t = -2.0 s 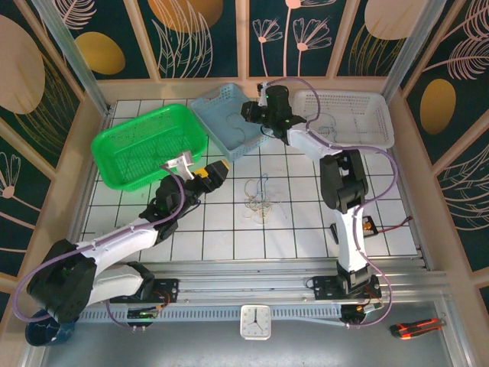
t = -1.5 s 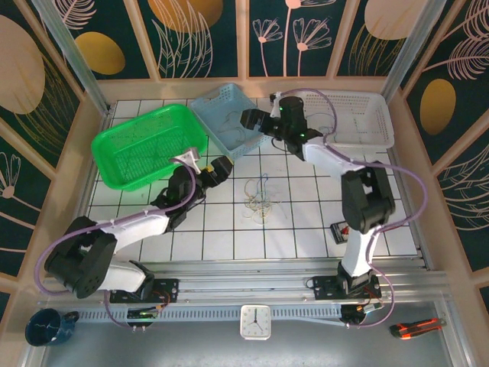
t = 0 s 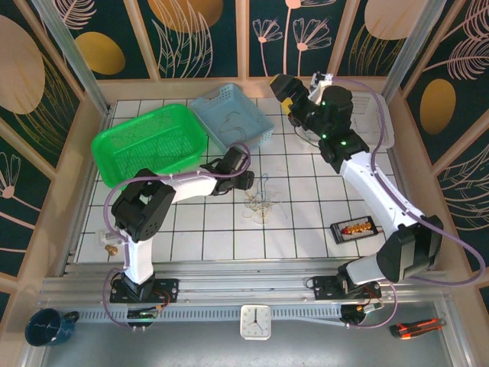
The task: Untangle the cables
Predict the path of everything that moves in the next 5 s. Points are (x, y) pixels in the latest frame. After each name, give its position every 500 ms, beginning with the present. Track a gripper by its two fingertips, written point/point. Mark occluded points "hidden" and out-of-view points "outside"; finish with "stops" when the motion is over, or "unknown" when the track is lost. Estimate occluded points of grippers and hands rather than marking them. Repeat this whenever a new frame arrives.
yellow cable: (255, 200) (255, 200) (255, 200) (255, 200) (255, 200) (256, 199) (257, 194) (256, 176) (250, 145) (239, 121) (237, 119)
robot's left gripper: (236, 176)/(248, 178) (238, 177)/(252, 181) (232, 183)/(248, 188) (236, 179)/(251, 184) (246, 180)/(246, 180) (247, 165)/(247, 165) (251, 157)/(251, 157) (255, 140)/(255, 140) (252, 114)/(252, 114) (235, 80)/(235, 80) (234, 86)/(246, 86)
robot's right gripper: (271, 82)/(281, 100) (269, 99)/(281, 116) (273, 130)/(285, 142) (272, 158)/(282, 166) (276, 163)/(286, 169) (274, 172)/(285, 174) (256, 178)/(267, 179) (252, 179)/(259, 180) (256, 189)/(263, 190) (256, 194)/(264, 196) (258, 173)/(270, 174)

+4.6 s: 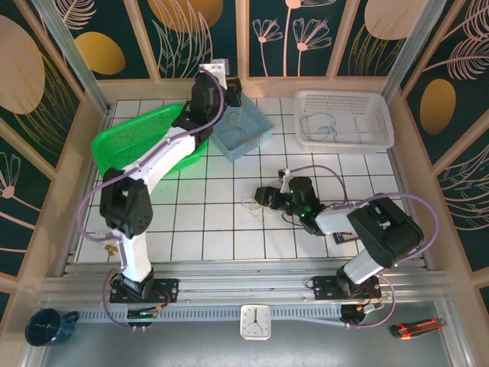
blue cable: (264, 198) (262, 196) (263, 195) (264, 193) (267, 192) (267, 192) (267, 192) (266, 191) (266, 189) (266, 188) (268, 165)
yellow cable: (258, 206) (258, 206) (258, 206) (258, 206) (258, 206) (258, 206) (258, 206) (258, 206) (258, 205) (258, 204) (266, 183)
white cable bundle: (260, 206) (260, 206) (260, 206) (260, 206) (260, 206) (260, 206) (260, 206) (260, 205) (260, 204) (260, 204) (268, 187)
robot's left gripper: (236, 80)/(236, 80) (231, 85)/(249, 85) (223, 82)/(249, 83) (220, 123)/(243, 123) (223, 163)/(243, 162) (212, 150)/(234, 148) (214, 151)/(235, 150) (221, 159)/(242, 158) (223, 158)/(243, 158) (223, 159)/(244, 159) (224, 168)/(244, 167)
robot's right gripper: (255, 192)/(265, 194) (261, 172)/(274, 173) (268, 174)/(289, 176) (277, 173)/(299, 177) (287, 185)/(301, 188) (298, 146)/(310, 152) (293, 161)/(303, 166) (281, 185)/(290, 189) (278, 185)/(286, 189) (278, 182)/(278, 182) (273, 151)/(273, 151)

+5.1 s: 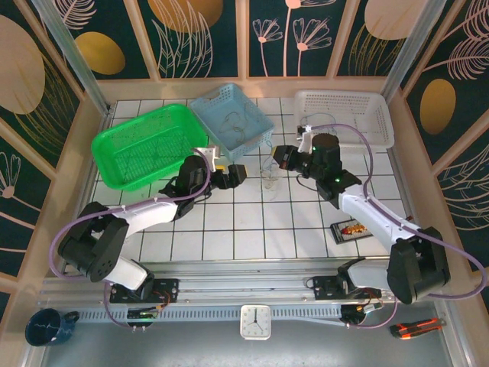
robot's left gripper: (225, 168)/(244, 168) (232, 168)/(248, 170) (237, 167)/(251, 168) (242, 173)/(252, 173) (249, 175)/(256, 175) (252, 174)/(257, 174) (254, 175)/(258, 175) (253, 175)/(258, 175) (251, 180)/(258, 180) (258, 182)/(258, 182) (255, 159)/(255, 159)
robot's right gripper: (273, 151)/(273, 151) (269, 153)/(269, 153) (267, 149)/(267, 149) (267, 148)/(267, 148) (267, 148)/(267, 148) (267, 149)/(267, 149) (267, 149)/(267, 149) (267, 152)/(267, 152) (267, 152)/(267, 152) (267, 152)/(267, 152) (275, 156)/(282, 159)

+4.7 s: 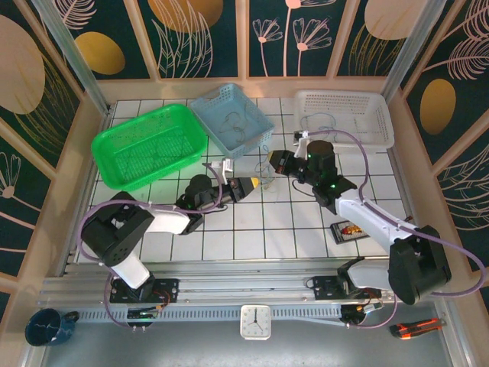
blue cable: (264, 164) (270, 168) (273, 164) (276, 161) (276, 152) (272, 137) (272, 121) (273, 109) (301, 106) (321, 114) (323, 126)
yellow cable: (265, 181) (264, 181) (266, 181) (267, 181) (268, 182) (267, 186) (265, 190) stops
robot's left gripper: (257, 180)/(257, 180) (258, 144)/(258, 144) (265, 134)/(265, 134) (269, 132)/(269, 132) (252, 141)/(264, 145) (245, 161)/(262, 170) (262, 157)/(269, 161) (253, 177)/(257, 179) (237, 163)/(255, 170) (231, 165)/(251, 170) (231, 160)/(252, 164)
robot's right gripper: (270, 155)/(270, 155) (278, 157)/(288, 160) (289, 145)/(302, 142) (266, 143)/(280, 136) (275, 119)/(275, 119) (273, 108)/(273, 108) (248, 111)/(248, 111) (260, 70)/(260, 70) (310, 53)/(310, 53) (329, 79)/(329, 79) (334, 79)/(349, 91)

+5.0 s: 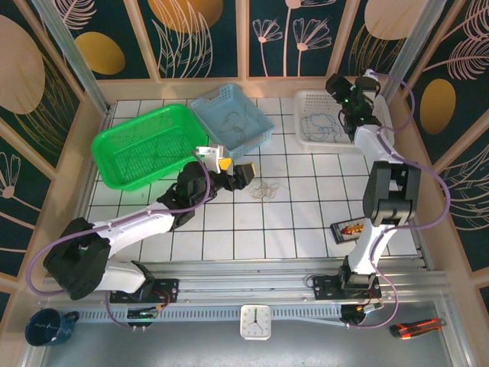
yellow cable: (264, 191) (264, 191) (263, 192) (259, 194) (254, 195) (258, 206) (258, 205) (257, 202) (254, 191) (254, 184) (244, 151)
white cable bundle: (261, 188) (261, 188) (259, 188) (254, 189) (247, 193) (249, 196) (249, 196) (249, 195) (249, 194) (249, 194) (248, 200)
robot's left gripper: (231, 160)/(252, 164) (217, 159)/(240, 157) (209, 162)/(231, 158) (214, 165)/(236, 162) (217, 172)/(239, 168) (218, 173)/(240, 170) (218, 176)/(240, 173) (220, 175)/(241, 173) (228, 175)/(247, 176) (244, 177)/(261, 187) (248, 177)/(259, 182)
robot's right gripper: (334, 79)/(349, 91) (293, 126)/(305, 132) (268, 178)/(279, 181) (259, 187)/(259, 187) (256, 187)/(257, 187) (264, 183)/(270, 183) (264, 192)/(273, 192) (270, 197)/(270, 197) (264, 168)/(264, 168) (258, 163)/(258, 163) (251, 147)/(251, 147)

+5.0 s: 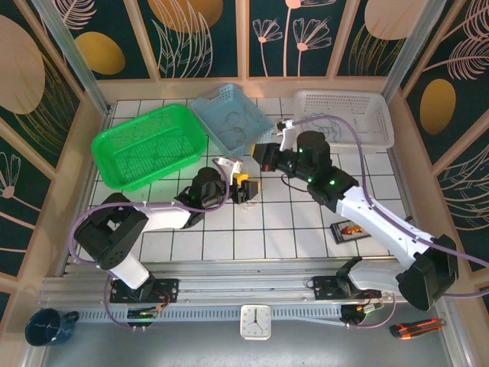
yellow cable: (244, 151) (231, 128) (238, 126) (241, 124) (237, 126) stops
robot's left gripper: (248, 177)/(259, 182) (245, 184)/(254, 189) (229, 170)/(249, 177) (194, 163)/(215, 159) (197, 165)/(217, 160) (204, 165)/(225, 161) (209, 175)/(230, 170) (210, 181)/(225, 173) (212, 189)/(224, 180) (219, 192)/(231, 185) (223, 194)/(228, 191)
robot's right gripper: (251, 148)/(251, 148) (259, 114)/(259, 114) (270, 98)/(270, 98) (255, 94)/(255, 94) (241, 103)/(250, 106) (254, 147)/(263, 148) (234, 190)/(245, 188) (234, 192)/(245, 189) (239, 196)/(240, 196) (250, 201)/(250, 201) (249, 200)/(249, 200)

